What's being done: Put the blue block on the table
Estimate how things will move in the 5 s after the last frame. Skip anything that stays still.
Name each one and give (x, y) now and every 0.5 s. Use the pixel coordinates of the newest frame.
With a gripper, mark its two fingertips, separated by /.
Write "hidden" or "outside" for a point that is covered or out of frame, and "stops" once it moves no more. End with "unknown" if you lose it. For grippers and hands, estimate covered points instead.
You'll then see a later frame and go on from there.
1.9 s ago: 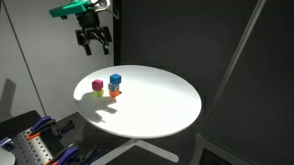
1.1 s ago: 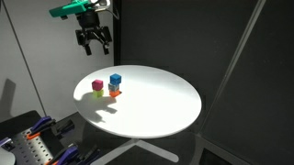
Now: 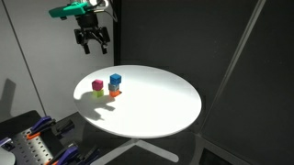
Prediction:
gripper: (104, 54)/(89, 54) (103, 54)/(89, 52) (108, 60)/(95, 57) (113, 66)/(101, 63) (117, 69)/(105, 65) (119, 73)/(107, 69) (120, 77)/(109, 74) stops

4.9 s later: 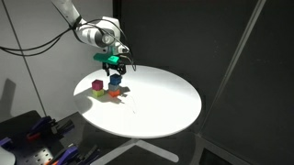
blue block: (115, 79) (115, 79) (116, 80) (117, 73) (117, 67) (116, 67) (116, 68) (120, 73) (124, 78) stops
gripper: (121, 79)/(109, 76) (122, 79)/(110, 76) (120, 80)/(113, 79) (121, 76)/(114, 74) (121, 66)/(114, 65) (122, 64)/(115, 62) (119, 68)/(112, 66) (126, 76)/(119, 73) (128, 79)/(121, 76) stops

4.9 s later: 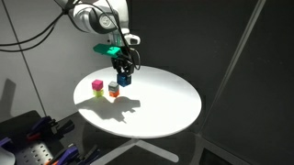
blue block: (124, 80) (124, 80) (127, 86) (129, 95) (127, 105) (124, 112) (124, 115) stops
gripper: (127, 80)/(121, 78) (127, 81)/(121, 78) (130, 87)/(123, 83) (133, 96)/(126, 93) (130, 107)/(124, 103) (128, 113)/(122, 109) (129, 114)/(121, 109) (131, 112)/(120, 105) (129, 105)/(118, 98) (126, 93)/(115, 87) (122, 79)/(110, 74)

